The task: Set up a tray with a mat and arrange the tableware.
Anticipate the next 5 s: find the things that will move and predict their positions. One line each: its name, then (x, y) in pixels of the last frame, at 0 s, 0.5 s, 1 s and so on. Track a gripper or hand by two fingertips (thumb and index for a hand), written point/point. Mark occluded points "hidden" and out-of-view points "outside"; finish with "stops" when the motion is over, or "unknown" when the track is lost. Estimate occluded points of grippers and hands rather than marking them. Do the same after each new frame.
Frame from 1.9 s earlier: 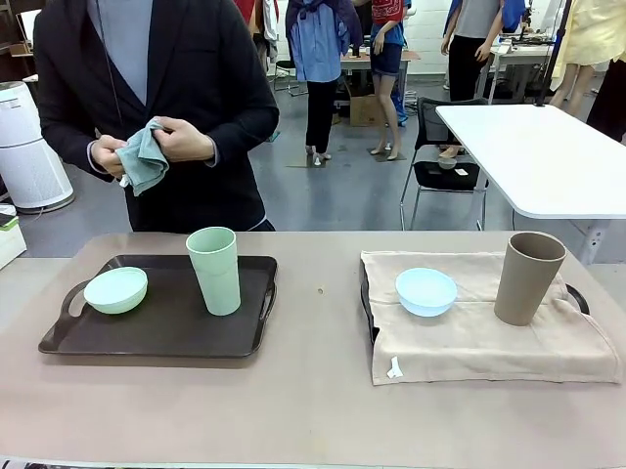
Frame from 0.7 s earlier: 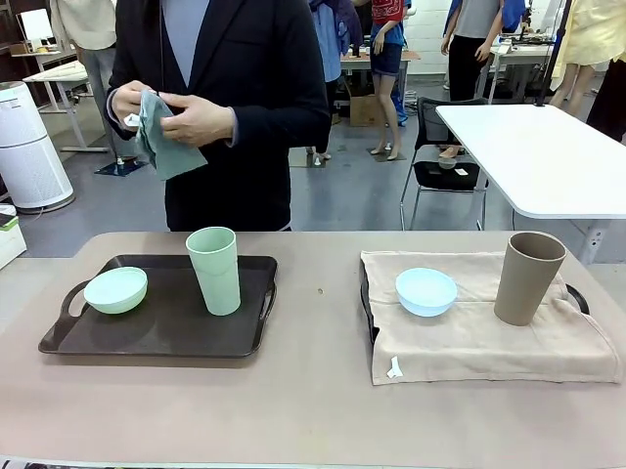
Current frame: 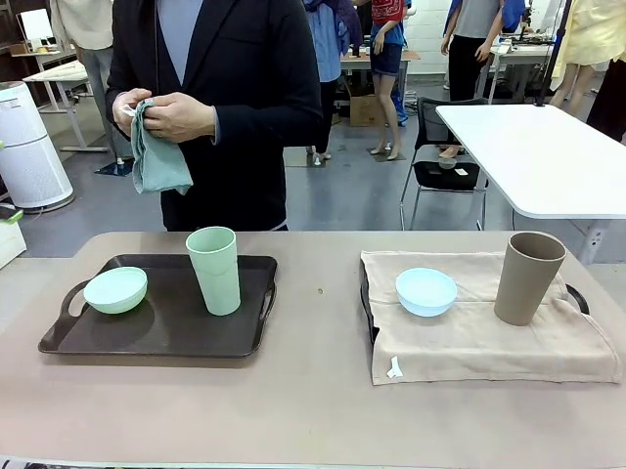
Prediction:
teal cloth mat: (156, 154) (154, 155) (137, 140) (127, 136) (133, 140) (127, 138) (138, 150) (149, 161) (156, 170) (159, 177) (161, 182)
hand on the left: (133, 107)/(150, 94) (132, 105)/(144, 102) (91, 92)/(107, 91) (51, 75)/(66, 83) (38, 70)/(51, 76) (29, 49)/(45, 57) (70, 63)/(78, 72) (110, 77)/(110, 87) (126, 83)/(124, 94) (126, 84)/(126, 97) (126, 85)/(128, 99)
hand on the right: (148, 101)/(144, 111) (154, 100)/(148, 111) (170, 98)/(161, 106) (193, 111)/(186, 120) (207, 131)/(201, 140) (214, 149)/(205, 159) (182, 118)/(174, 127) (149, 86)/(142, 94) (135, 76)/(131, 85) (135, 82)/(134, 92) (134, 86)/(136, 97)
robot's left gripper: outside/(19, 215) (44, 130)/(22, 179) (26, 147)/outside (52, 170)/outside (88, 214)/(32, 236) (103, 221)/(51, 244) (113, 224)/(63, 242) (108, 250)/(62, 258) (111, 249)/(64, 257) (102, 262)/(54, 268) (97, 285)/(54, 281)
robot's right gripper: outside (489, 102)/(491, 71) (444, 100)/(430, 91) (414, 137)/(405, 142) (305, 205)/(300, 222) (258, 238)/(250, 256) (259, 245)/(252, 263) (255, 261)/(251, 278) (253, 259)/(249, 277) (237, 262)/(236, 284) (229, 261)/(228, 285)

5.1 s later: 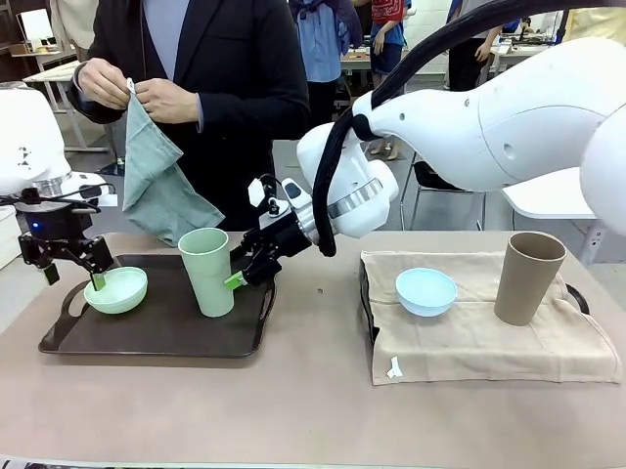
light green bowl: (115, 290) (117, 290) (119, 290) (126, 290) (129, 292) (134, 282) (116, 225) (96, 200) stops
tall green cup: (208, 271) (206, 270) (204, 268) (202, 268) (204, 268) (202, 261) (196, 195) (198, 158) stops
teal cloth mat: (161, 182) (154, 176) (147, 173) (138, 166) (140, 149) (144, 137) (153, 138) (166, 191) (165, 276) (154, 315) (158, 316)
hand on the left: (127, 85)/(128, 99) (103, 76)/(104, 90) (71, 70)/(72, 84) (43, 67)/(42, 83) (33, 63)/(36, 80) (32, 58)/(38, 70) (45, 63)/(49, 75) (44, 151)/(40, 160) (30, 277)/(25, 285) (29, 326)/(39, 340) (37, 293)/(29, 306)
hand on the right: (135, 86)/(137, 97) (151, 83)/(150, 93) (168, 86)/(166, 93) (190, 83)/(186, 92) (207, 64)/(203, 72) (222, 52)/(217, 60) (240, 59)/(234, 67) (258, 146)/(251, 156) (259, 273)/(252, 286) (240, 329)/(232, 345) (261, 265)/(249, 277)
robot's left gripper: (98, 288)/(56, 283) (112, 293)/(71, 290) (113, 299)/(101, 299) (109, 296)/(106, 296) (109, 294)/(107, 294) (111, 286)/(109, 286) (93, 216)/(91, 216) (69, 200)/(67, 200) (73, 203)/(71, 203) stops
robot's right gripper: (227, 260)/(226, 285) (214, 261)/(211, 285) (205, 273)/(204, 279) (207, 269)/(206, 281) (208, 268)/(207, 283) (208, 260)/(207, 279) (198, 176)/(197, 198) (207, 159)/(205, 182) stops

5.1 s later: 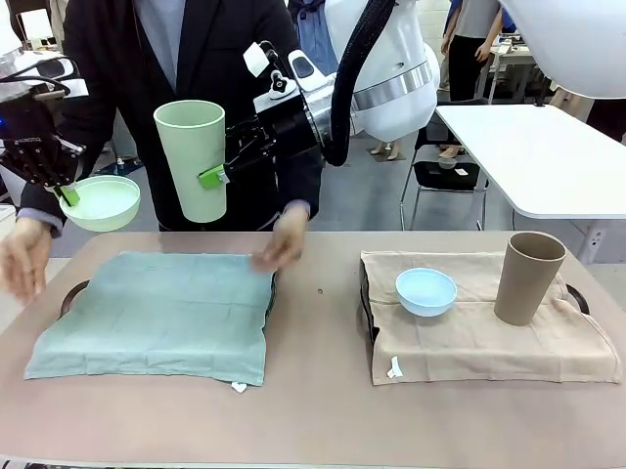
light green bowl: (100, 203) (100, 203) (100, 203) (100, 204) (103, 220) (113, 268) (116, 278) (128, 287) (132, 294) stops
tall green cup: (195, 158) (195, 158) (195, 158) (195, 159) (201, 177) (216, 231) (214, 248) (214, 267) (217, 273) stops
hand on the left: (39, 286)/(27, 299) (101, 176)/(98, 189) (94, 182)/(92, 195) (113, 202)/(108, 214) (148, 226)/(141, 237) (136, 233)/(130, 245) (125, 233)/(119, 246) (137, 232)/(131, 245) stops
hand on the right: (265, 252)/(252, 263) (202, 186)/(190, 197) (194, 179)/(183, 191) (251, 191)/(248, 203) (300, 230)/(304, 244) (285, 231)/(290, 245) (273, 230)/(278, 244) (281, 229)/(286, 243) (282, 229)/(287, 243) (278, 229)/(283, 243) (272, 229)/(277, 243)
robot's left gripper: (73, 203)/(71, 203) (73, 203)/(71, 203) (73, 203)/(71, 203) (73, 203)/(71, 203) (76, 225)/(74, 225) (89, 267)/(87, 267) (93, 279)/(91, 279) (104, 288)/(102, 288) (122, 288)/(92, 289) (119, 287)/(87, 288) (83, 268)/(45, 271)
robot's right gripper: (202, 158)/(201, 181) (202, 158)/(201, 181) (202, 158)/(201, 181) (202, 158)/(201, 181) (210, 178)/(209, 200) (221, 226)/(221, 248) (219, 246)/(220, 269) (217, 263)/(220, 284) (220, 264)/(223, 288) (230, 263)/(230, 286) (267, 261)/(264, 279)

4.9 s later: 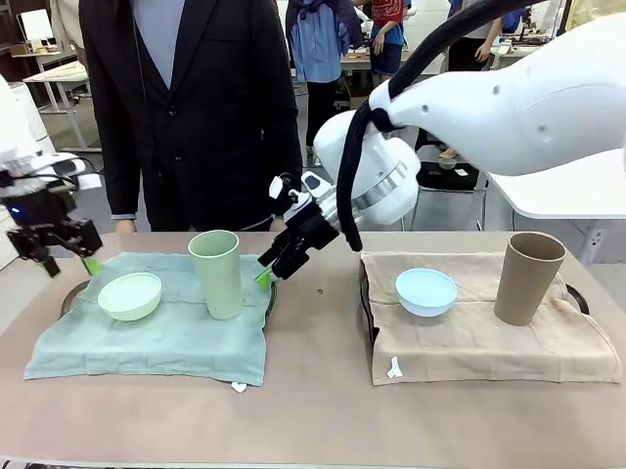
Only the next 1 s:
robot's left gripper: (96, 274)/(60, 276) (25, 237)/outside (40, 249)/outside
robot's right gripper: (259, 265)/(256, 284) (296, 207)/(285, 228) (298, 220)/(288, 241)

